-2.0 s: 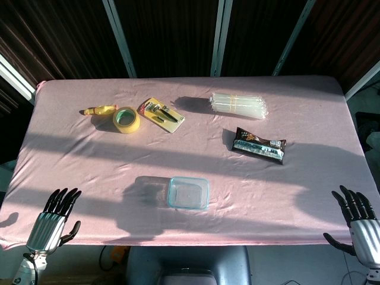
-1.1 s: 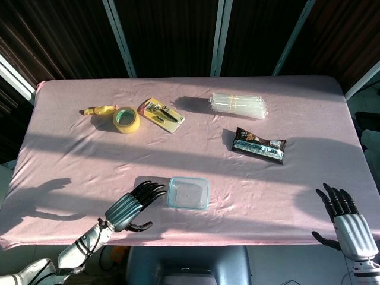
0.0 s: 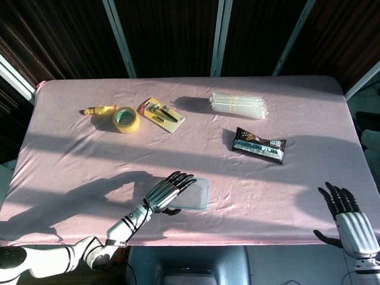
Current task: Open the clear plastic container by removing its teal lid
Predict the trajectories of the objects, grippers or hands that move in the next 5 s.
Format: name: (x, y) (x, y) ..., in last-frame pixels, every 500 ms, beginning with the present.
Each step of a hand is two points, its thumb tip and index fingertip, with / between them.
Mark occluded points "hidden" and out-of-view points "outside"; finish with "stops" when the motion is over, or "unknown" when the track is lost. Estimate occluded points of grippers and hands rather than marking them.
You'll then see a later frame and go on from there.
teal lid: (188, 193) (194, 195) (202, 198) (203, 200) (202, 200) (201, 200) stops
clear plastic container: (188, 194) (194, 197) (202, 199) (202, 201) (202, 201) (201, 201) stops
left hand: (181, 210)/(197, 180) (186, 212)/(201, 180) (195, 214)/(210, 182) (195, 216)/(211, 185) (195, 216)/(209, 185) (193, 216)/(208, 184) stops
right hand: (314, 231)/(318, 188) (306, 229)/(306, 187) (267, 215)/(258, 187) (238, 221)/(227, 202) (223, 221)/(217, 211) (219, 219)/(215, 210) (219, 219)/(215, 212) (218, 220)/(215, 212) (216, 219)/(213, 212) (216, 218)/(212, 210) (215, 217)/(211, 208)

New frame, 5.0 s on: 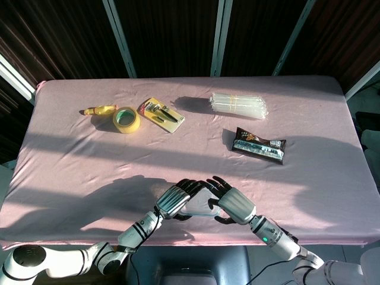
teal lid: (199, 200) (198, 199) (198, 198) (195, 197) (193, 195) (195, 198) (196, 197) (199, 194) (206, 188) (223, 182) (236, 184)
left hand: (192, 216)/(205, 185) (191, 216)/(205, 185) (190, 216)/(205, 186) (187, 214)/(202, 185) (185, 214)/(200, 185) (186, 218)/(202, 188) (187, 218)/(203, 188) (186, 217)/(202, 187) (182, 212)/(198, 184) (177, 208)/(193, 180) (156, 199)/(167, 169)
right hand: (215, 217)/(211, 208) (214, 215)/(211, 206) (215, 210)/(212, 201) (213, 208)/(210, 200) (211, 204)/(208, 195) (208, 202)/(205, 196) (207, 202)/(209, 200) (209, 200)/(211, 199) (217, 195)/(220, 194) (234, 189)/(237, 187) (252, 194)/(251, 186)

